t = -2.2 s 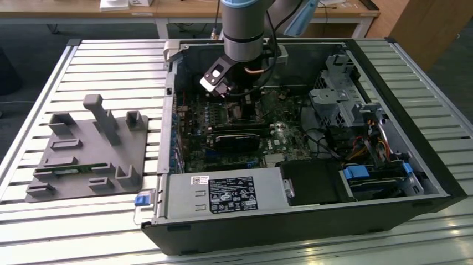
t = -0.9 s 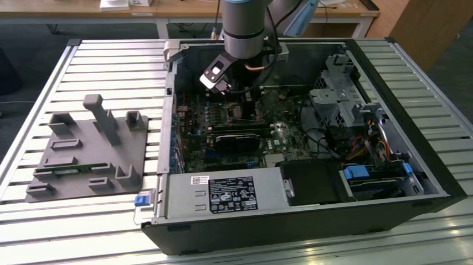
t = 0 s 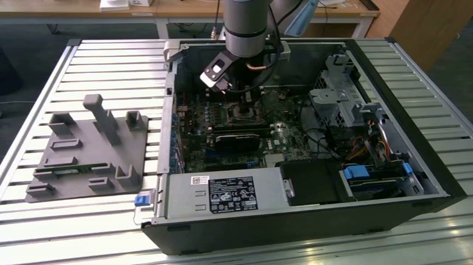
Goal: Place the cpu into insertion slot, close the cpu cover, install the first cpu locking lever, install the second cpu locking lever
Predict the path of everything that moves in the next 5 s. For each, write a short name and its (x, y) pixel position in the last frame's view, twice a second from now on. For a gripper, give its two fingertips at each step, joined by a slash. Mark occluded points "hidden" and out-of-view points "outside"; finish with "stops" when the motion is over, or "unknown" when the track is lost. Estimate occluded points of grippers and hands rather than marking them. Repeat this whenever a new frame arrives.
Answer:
gripper: (244, 117)/(243, 111) (243, 114)/(243, 113) (243, 113)/(243, 112) (243, 112)/(243, 112) (243, 111)/(243, 111) (243, 109)/(243, 109) (244, 107)/(244, 106) (244, 102)/(244, 102) (245, 97)/(245, 96) (245, 98)/(245, 97) (247, 100)/(247, 100)

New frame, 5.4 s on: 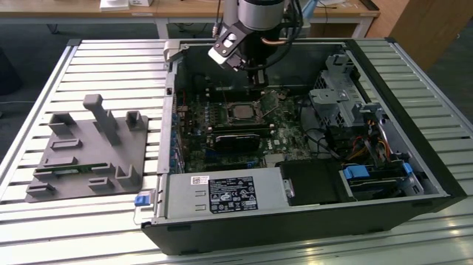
gripper: (253, 99)/(253, 99) (258, 99)/(258, 99) (262, 99)/(262, 99) (264, 99)/(264, 99) (266, 99)/(266, 99) (269, 99)/(269, 99) (272, 99)/(272, 99) (275, 98)/(275, 98) (278, 98)/(278, 98) (280, 98)/(280, 98) (283, 98)/(283, 98)

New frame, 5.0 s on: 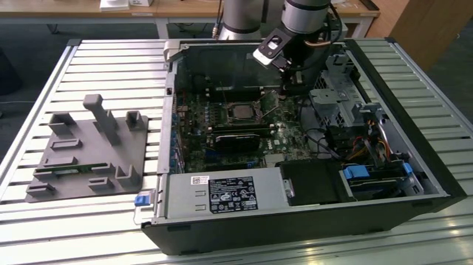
metal CPU socket cover: (269, 103) (269, 103) (269, 103) (269, 103) (268, 103) (265, 102) (262, 101) (259, 101) (256, 101) (253, 101) (251, 103)
gripper: (283, 98)/(283, 98) (284, 99)/(284, 99) (284, 100)/(284, 100) (283, 102)/(283, 102) (281, 102)/(281, 102) (276, 102)/(276, 102) (272, 102)/(272, 102) (267, 103)/(267, 103) (263, 103)/(263, 103) (260, 103)/(260, 103) (259, 105)/(259, 105)

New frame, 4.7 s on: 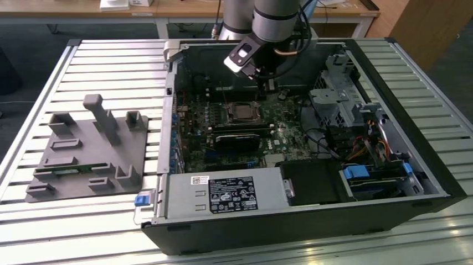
metal CPU socket cover: (252, 102) (250, 104) (247, 106) (245, 108) (244, 109) stops
gripper: (260, 104)/(260, 104) (257, 106)/(257, 105) (251, 107)/(250, 106) (249, 109)/(249, 109) (244, 110)/(244, 110) (241, 111)/(241, 111) (239, 112)/(239, 112) (238, 114)/(238, 113) stops

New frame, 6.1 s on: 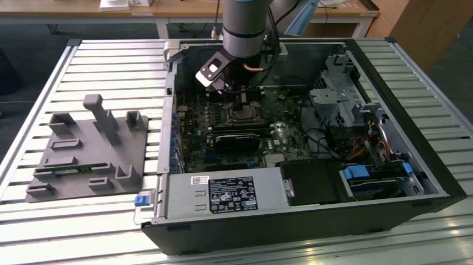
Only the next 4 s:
gripper: (238, 114)/(238, 114) (241, 114)/(241, 113) (243, 114)/(243, 113) (243, 113)/(243, 113) (244, 113)/(244, 113) (244, 111)/(244, 111) (244, 109)/(244, 109) (244, 105)/(244, 105) (245, 100)/(245, 100)

